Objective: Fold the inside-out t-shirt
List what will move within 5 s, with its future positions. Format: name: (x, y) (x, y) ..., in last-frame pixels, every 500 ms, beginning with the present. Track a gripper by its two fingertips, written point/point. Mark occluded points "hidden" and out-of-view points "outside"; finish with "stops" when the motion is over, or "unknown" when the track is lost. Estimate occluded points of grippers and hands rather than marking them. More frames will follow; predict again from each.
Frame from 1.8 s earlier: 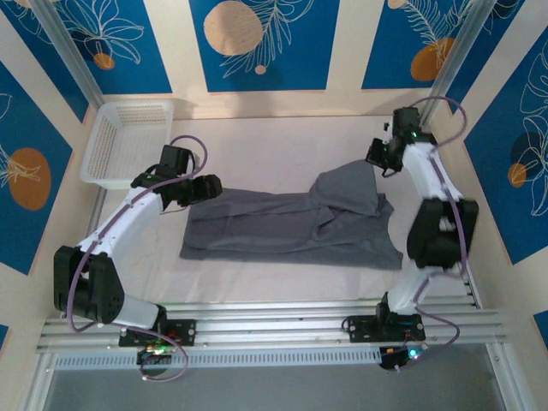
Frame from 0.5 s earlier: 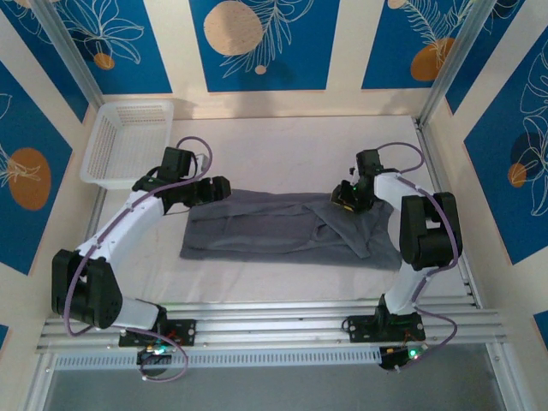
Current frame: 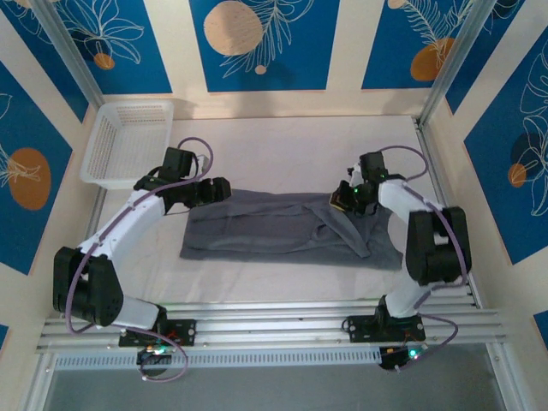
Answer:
grey t-shirt: (293, 229) (293, 229) (289, 223) (284, 217) (267, 212) (252, 210) (252, 210) (254, 209) (254, 209) (254, 209) (261, 218)
robot's left gripper: (209, 197)/(229, 192) (219, 201)/(227, 199) (230, 210)/(230, 210) (251, 177)/(251, 177) (279, 149)/(284, 147) (221, 157)/(235, 153) (207, 229)/(224, 220) (208, 255)/(222, 246) (211, 252)/(223, 244) (219, 245)/(220, 244) (223, 252)/(223, 252)
robot's right gripper: (331, 203)/(331, 203) (324, 212)/(330, 217) (352, 221)/(353, 221) (341, 229)/(341, 229) (259, 248)/(259, 248) (291, 248)/(304, 251) (284, 257)/(284, 257) (288, 251)/(288, 251) (288, 253)/(288, 253) (288, 253)/(288, 253) (300, 257)/(300, 257)

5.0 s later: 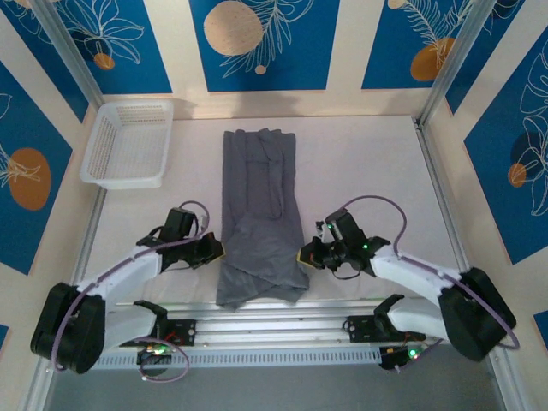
grey t-shirt: (261, 218) (263, 185) (262, 168) (261, 166) (263, 174) (266, 195) (269, 211) (271, 219) stops
robot's left gripper: (223, 252)/(223, 252) (225, 192)/(225, 192) (225, 155)/(225, 155) (211, 151)/(224, 140) (218, 197)/(231, 188) (235, 198)/(235, 198) (233, 251)/(245, 244) (234, 245)/(244, 239) (237, 244)/(245, 239) (241, 241)/(242, 240) (244, 220)/(244, 220)
robot's right gripper: (299, 257)/(299, 257) (301, 186)/(301, 186) (295, 144)/(295, 144) (295, 122)/(307, 126) (295, 186)/(307, 191) (294, 193)/(294, 194) (305, 229)/(316, 234) (309, 219)/(315, 223) (302, 212)/(312, 218) (303, 214)/(314, 220) (302, 209)/(302, 209)

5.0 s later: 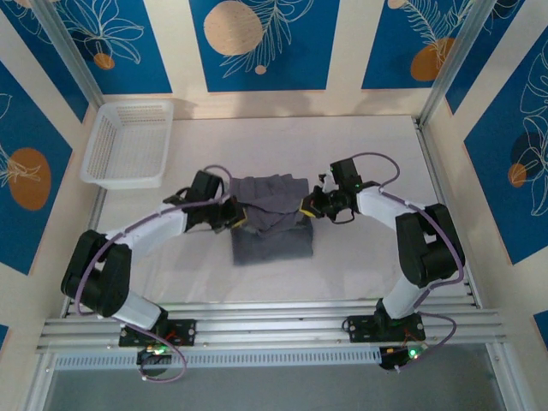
grey t-shirt: (271, 219) (270, 217) (270, 216) (270, 216) (270, 216) (270, 216) (270, 215) (268, 187) (254, 200) stops
robot's left gripper: (244, 218)/(244, 218) (222, 179)/(229, 173) (217, 180)/(230, 172) (217, 188)/(230, 179) (225, 194)/(237, 186) (238, 187)/(246, 181) (244, 187)/(249, 183) (246, 163)/(246, 162) (233, 193)/(233, 193) (224, 215)/(225, 215) (224, 188)/(224, 188)
robot's right gripper: (302, 209)/(302, 209) (294, 162)/(298, 166) (304, 170)/(316, 176) (292, 177)/(301, 181) (295, 182)/(295, 182) (294, 183)/(294, 183) (294, 184)/(294, 184) (293, 162)/(294, 162) (282, 175)/(282, 175) (289, 215)/(289, 215) (288, 184)/(288, 184)

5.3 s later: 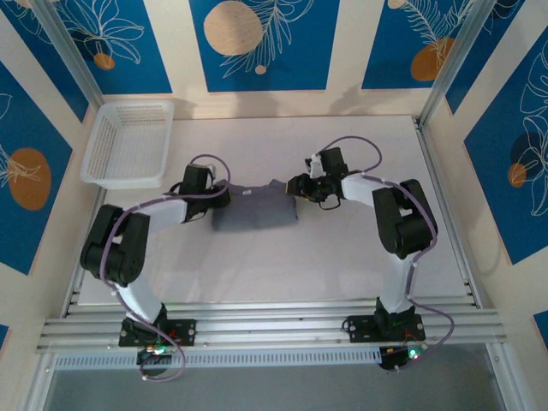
grey t-shirt: (255, 206) (256, 206) (269, 205) (325, 202) (377, 196) (381, 180) (386, 151) (391, 135) stops
robot's left gripper: (216, 197)/(226, 195) (216, 203)/(231, 199) (229, 209)/(239, 205) (341, 194)/(353, 193) (294, 176)/(313, 175) (254, 203)/(272, 203) (240, 194)/(259, 193) (233, 193)/(257, 192) (178, 190)/(212, 189) (145, 215)/(180, 213) (153, 212)/(183, 211)
robot's right gripper: (288, 190)/(297, 193) (271, 200)/(280, 201) (310, 183)/(320, 189) (369, 204)/(373, 218) (372, 213)/(375, 225) (379, 191)/(381, 195) (383, 162)/(387, 168) (387, 136)/(392, 143) (371, 131)/(382, 137) (370, 182)/(393, 188) (351, 204)/(375, 205)

